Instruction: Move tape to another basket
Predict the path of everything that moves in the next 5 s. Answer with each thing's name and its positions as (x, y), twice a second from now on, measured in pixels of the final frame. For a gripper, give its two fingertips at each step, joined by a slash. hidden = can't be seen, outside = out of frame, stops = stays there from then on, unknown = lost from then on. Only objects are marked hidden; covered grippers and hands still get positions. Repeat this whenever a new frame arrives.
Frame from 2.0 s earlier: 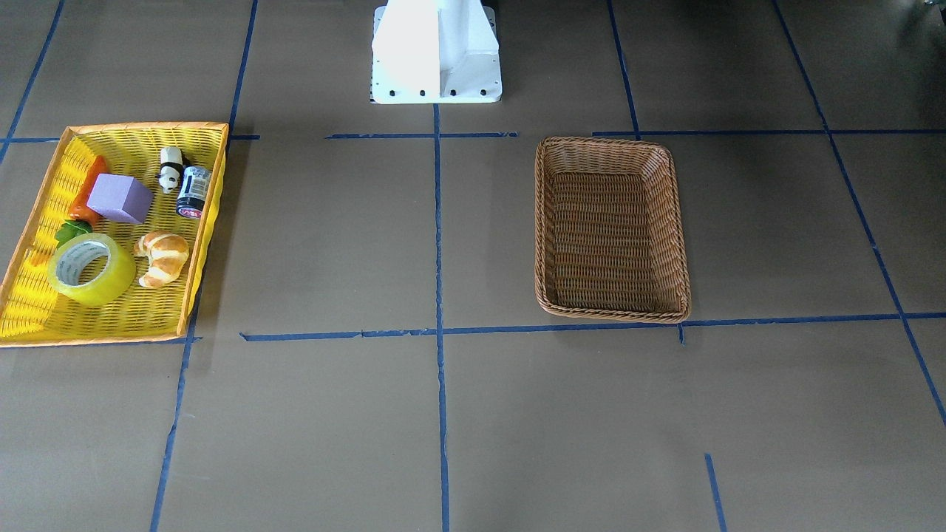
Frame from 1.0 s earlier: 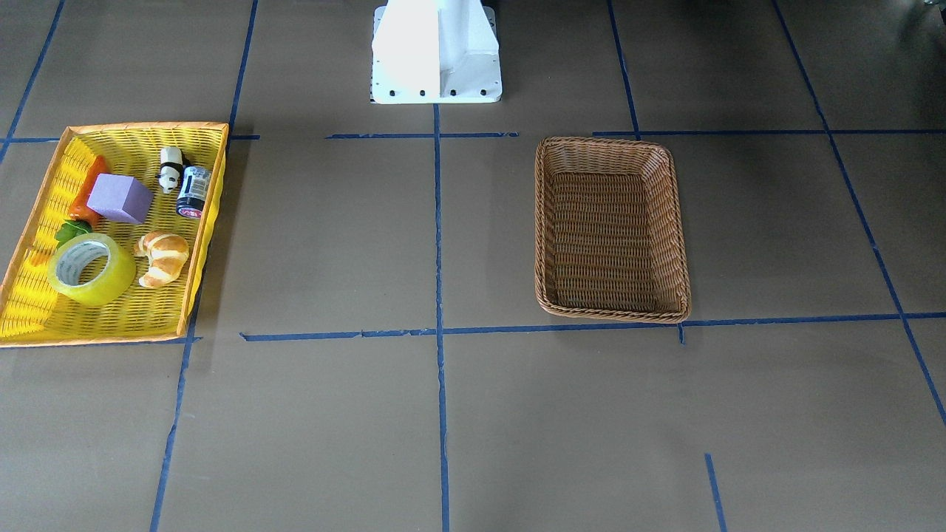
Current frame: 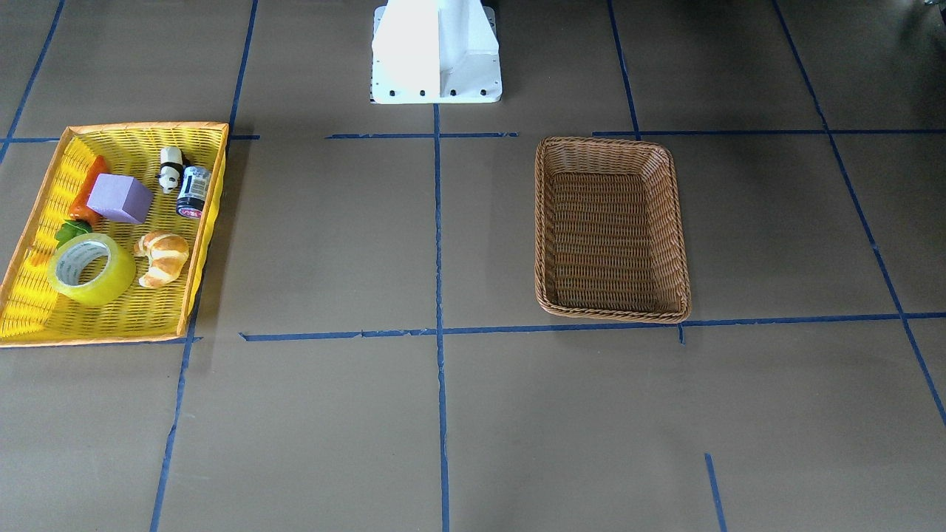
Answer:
yellow tape roll: (92, 269) (92, 269) (92, 269) (92, 269) (92, 269) (92, 269) (92, 269) (96, 268) (101, 268) (75, 267) (69, 265)
robot's right gripper: outside outside outside (37, 263)/outside (79, 267)/(21, 272) (88, 268)/(32, 273) (93, 267)/(37, 272) (94, 268)/(41, 272) (87, 272)/(57, 274) (58, 276)/(47, 277) (36, 271)/(25, 273)

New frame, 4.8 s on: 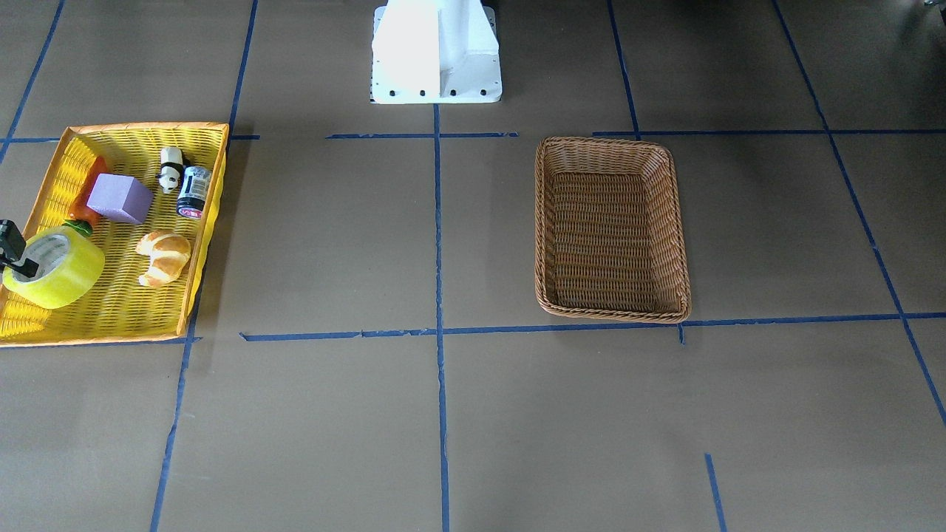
yellow tape roll: (55, 266) (90, 265) (191, 255) (294, 234) (358, 164) (414, 101) (438, 69) (462, 36) (475, 25) (472, 19) (468, 12)
robot's left gripper: outside outside outside/(931, 217) outside/(908, 237) (860, 238)/(831, 225) (743, 199)/(734, 183) (640, 114)/(636, 88) (553, 60)/(540, 22) (522, 35)/outside (530, 28)/outside (506, 15)/outside
robot's right gripper: (35, 273)/(24, 275) (65, 271)/(55, 273) (215, 266)/(205, 268) (272, 245)/(263, 248) (349, 188)/(342, 193) (409, 109)/(406, 117) (429, 46)/(427, 55) (448, 37)/(444, 47) (463, 37)/(458, 47) (460, 24)/(455, 36) (457, 17)/(453, 28)

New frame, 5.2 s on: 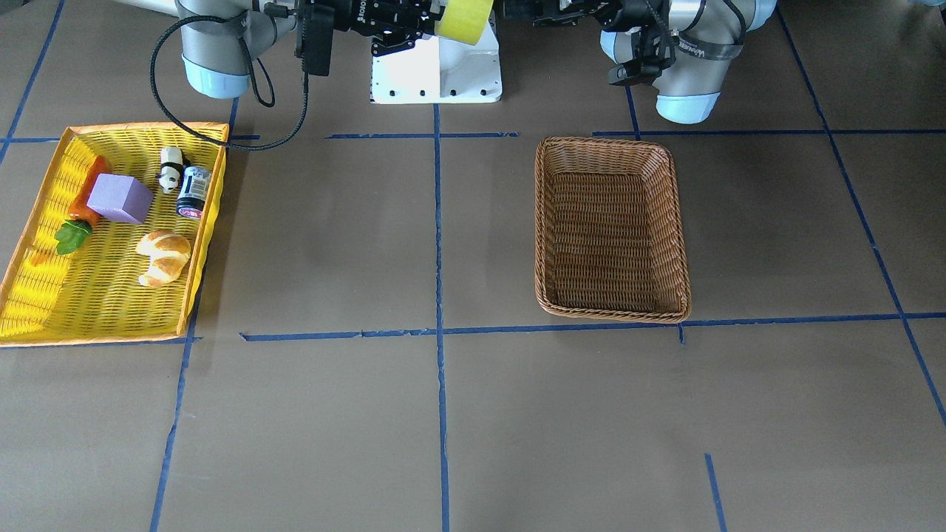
yellow tape roll: (466, 9) (467, 11) (467, 13) (468, 13) (469, 12) (470, 12) (479, 20) (494, 33) (509, 46) (538, 82) (570, 122)
robot's left gripper: (502, 11)/outside (490, 7)/outside (476, 2)/outside outside outside outside outside outside (499, 31)/(501, 25) (493, 88)/(488, 82) (529, 125)/(520, 121)
robot's right gripper: (455, 19)/(452, 31) (455, 23)/(451, 34) (455, 24)/(451, 35) (455, 25)/(451, 36) (455, 25)/(451, 37) (455, 5)/(439, 50) outside/(434, 52) (443, 4)/(425, 57) (390, 51)/(368, 100) (304, 132)/(267, 169) (222, 229)/(164, 253)

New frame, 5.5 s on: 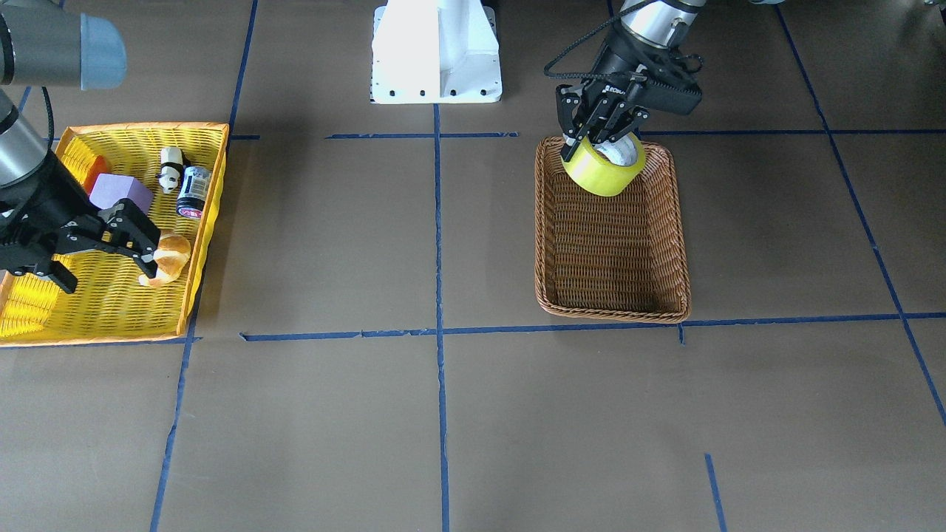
yellow tape roll: (603, 163) (605, 186) (607, 210) (607, 224) stops
robot's left gripper: (576, 162)/(565, 160) (588, 188)/(577, 188) (583, 220)/(573, 221) (587, 228)/(577, 229) (606, 224)/(567, 228) (643, 199)/(590, 204) (765, 202)/(702, 200) (879, 211)/(813, 204) outside/(911, 212) outside/(927, 209) outside
robot's right gripper: (150, 271)/(76, 286) (31, 275)/outside outside outside outside outside outside outside outside stops

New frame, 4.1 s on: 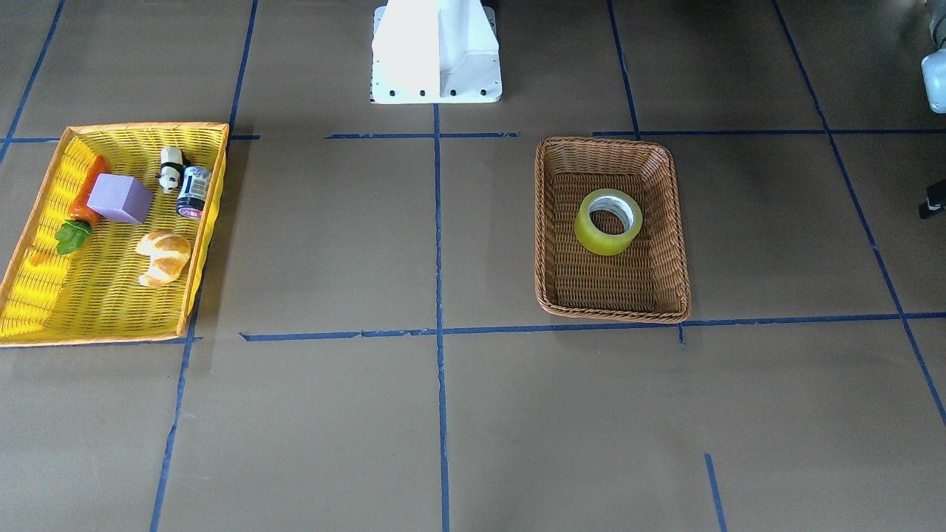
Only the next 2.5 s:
robot's left gripper: outside/(921, 213) outside/(930, 208) outside outside stops

